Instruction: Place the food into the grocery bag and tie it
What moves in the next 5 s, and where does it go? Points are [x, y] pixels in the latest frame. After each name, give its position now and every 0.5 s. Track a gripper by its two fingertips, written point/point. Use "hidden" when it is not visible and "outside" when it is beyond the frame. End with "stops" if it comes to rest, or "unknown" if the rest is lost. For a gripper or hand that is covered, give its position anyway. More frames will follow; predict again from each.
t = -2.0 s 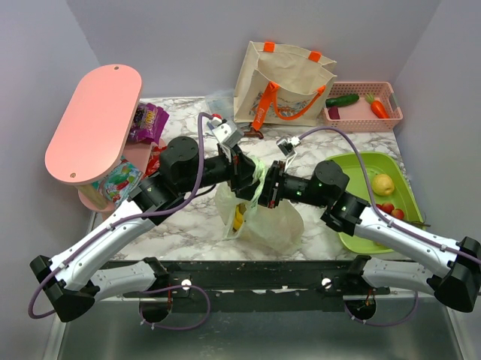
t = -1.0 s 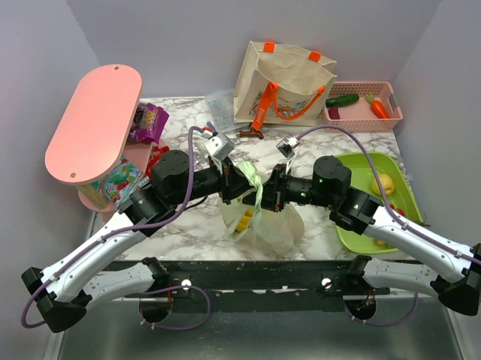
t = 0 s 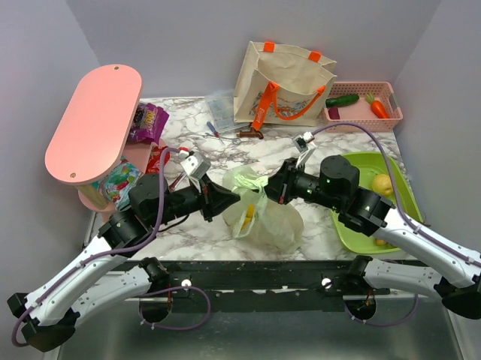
light green plastic bag: [262, 212] [248, 207] [243, 203] [246, 200] [249, 202] [251, 206] [253, 211] [268, 199] stops
robot's left gripper: [240, 197]/[241, 197] [225, 192]/[225, 192] [211, 173]/[211, 173] [212, 163]/[212, 163] [219, 166]/[220, 166] [222, 177]/[222, 177] [221, 189]/[221, 189] [201, 153]/[201, 152] [235, 174]/[257, 188] [242, 192]/[256, 203] [247, 196]/[248, 196]
robot's right gripper: [254, 184]/[255, 184] [259, 181]/[260, 180] [266, 181]/[267, 181] [283, 175]/[283, 176] [294, 182]/[295, 183] [299, 186]/[300, 187] [301, 193]/[302, 194] [313, 157]/[314, 157] [297, 158]/[298, 158] stops

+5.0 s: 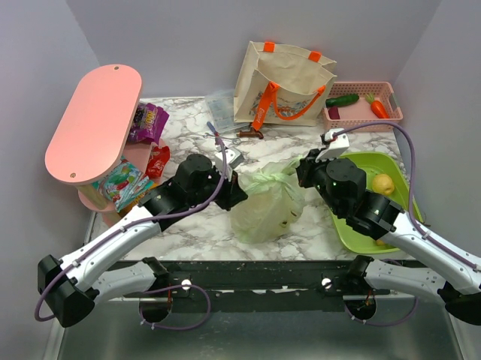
light green plastic bag: [268, 201] [256, 188] [249, 196] [252, 211] [253, 210] [253, 205] [251, 208] [249, 211] [251, 211] stops
robot's left gripper: [248, 196]/[248, 196] [229, 162]/[229, 163] [217, 177]/[217, 177] [221, 220]/[221, 220] [215, 223]/[219, 225] [186, 214]/[210, 222] [181, 218]/[204, 224] [180, 217]/[204, 224] [180, 217]/[204, 224] [180, 217]/[204, 223] [179, 215]/[203, 220]
robot's right gripper: [296, 159]/[297, 159] [299, 144]/[300, 144] [290, 159]/[291, 159] [289, 194]/[290, 194] [288, 194]/[297, 194] [277, 163]/[300, 160] [259, 153]/[285, 145] [275, 218]/[300, 208] [288, 216]/[306, 204] [249, 139]/[278, 133] [259, 89]/[288, 88]

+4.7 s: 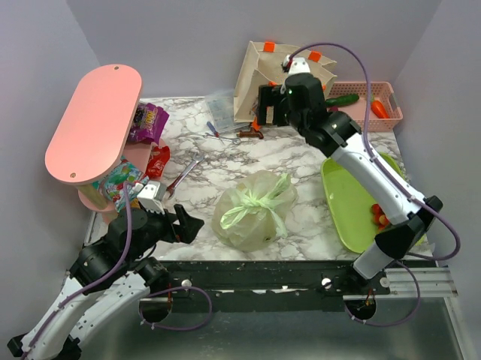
beige tote bag with orange handles: [283, 85] [283, 85] [283, 85] [273, 96] [261, 109] [248, 121] [234, 136] [222, 151] [222, 151] [227, 152] [238, 153]
robot's left gripper: [179, 216]/[203, 221] [181, 215]/[205, 220] [181, 215]/[205, 220] [181, 215]/[205, 220] [180, 214]/[204, 219] [179, 213]/[203, 219] [179, 213]/[202, 218] [178, 213]/[202, 219] [172, 213]/[196, 217] [141, 197]/[169, 198] [136, 183]/[166, 183]
robot's right gripper: [257, 111]/[287, 107] [257, 82]/[285, 81] [256, 84]/[282, 79] [270, 87]/[271, 87] [272, 84]/[274, 84] [241, 108]/[242, 107] [217, 138]/[230, 120] [216, 135]/[235, 121] [249, 127]/[278, 120] [264, 140]/[271, 139] [288, 142]/[291, 141]

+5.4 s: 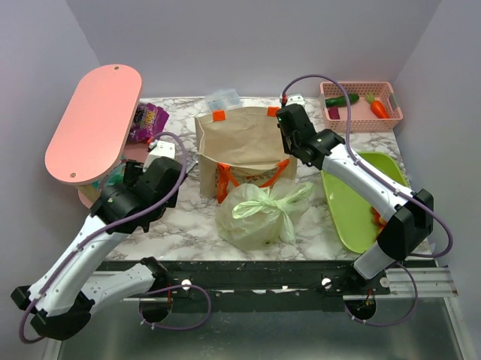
teal snack packet: [120, 184] [120, 184] [120, 184] [120, 183] [121, 180] [125, 170] [132, 160] hidden [216, 118] hidden [222, 150]
robot's left gripper: [136, 185]/[164, 190] [136, 184]/[159, 192] [124, 187]/[141, 191] [133, 187]/[133, 187] [136, 187]/[136, 187] [142, 179]/[142, 179] [154, 162]/[154, 162] [180, 138]/[180, 138] [205, 114]/[205, 115] [228, 121]/[228, 121] [221, 131]/[221, 131]
robot's right gripper: [291, 142]/[294, 141] [289, 143]/[292, 143] [287, 145]/[290, 144] [281, 148]/[292, 146] [274, 127]/[303, 126] [291, 92]/[291, 108] [324, 81]/[293, 97] [336, 76]/[299, 92] [333, 80]/[298, 96] [297, 95]/[299, 111] [287, 126]/[308, 136]

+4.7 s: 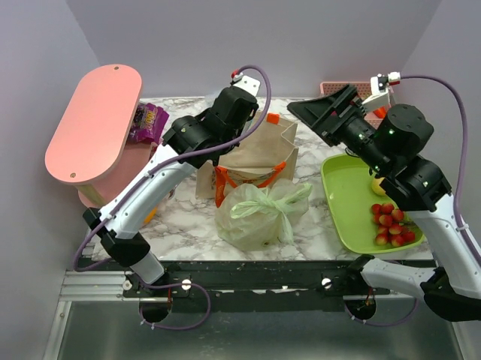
robot's left gripper: [227, 126]/[227, 126] [210, 131]/[223, 135] [186, 129]/[216, 136] [160, 137]/[192, 145] [147, 134]/[179, 142] [140, 129]/[170, 137] [142, 128]/[169, 136] [139, 131]/[165, 138] [139, 134]/[159, 138] [149, 134]/[153, 135] [157, 138]/[157, 138]
robot's right gripper: [291, 104]/[305, 117] [288, 129]/[310, 139] [283, 146]/[311, 151] [289, 153]/[317, 156] [288, 154]/[317, 156] [286, 155]/[314, 157] [285, 157]/[313, 159] stops

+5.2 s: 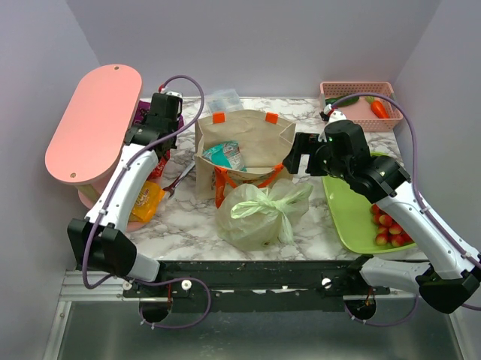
purple snack packet: [157, 123] [175, 124] [193, 124] [219, 121] [251, 128] [267, 138] [270, 147] [263, 156] [258, 160] stops
robot's left gripper: [163, 141]/[163, 141] [173, 139]/[174, 139] [183, 130]/[183, 130] [214, 121]/[214, 121] [250, 124]/[250, 124] [268, 134]/[268, 134] [275, 145]/[275, 145] [266, 151]/[286, 153] [225, 109]/[256, 114] [191, 135]/[220, 138] [202, 144]/[207, 145]
robot's right gripper: [285, 161]/[313, 161] [284, 161]/[312, 162] [284, 161]/[312, 162] [285, 161]/[313, 162] [290, 162]/[318, 163] [294, 164]/[323, 165] [294, 167]/[323, 168] [293, 167]/[322, 168] [287, 145]/[317, 146] [277, 135]/[307, 134] [285, 139]/[294, 138]

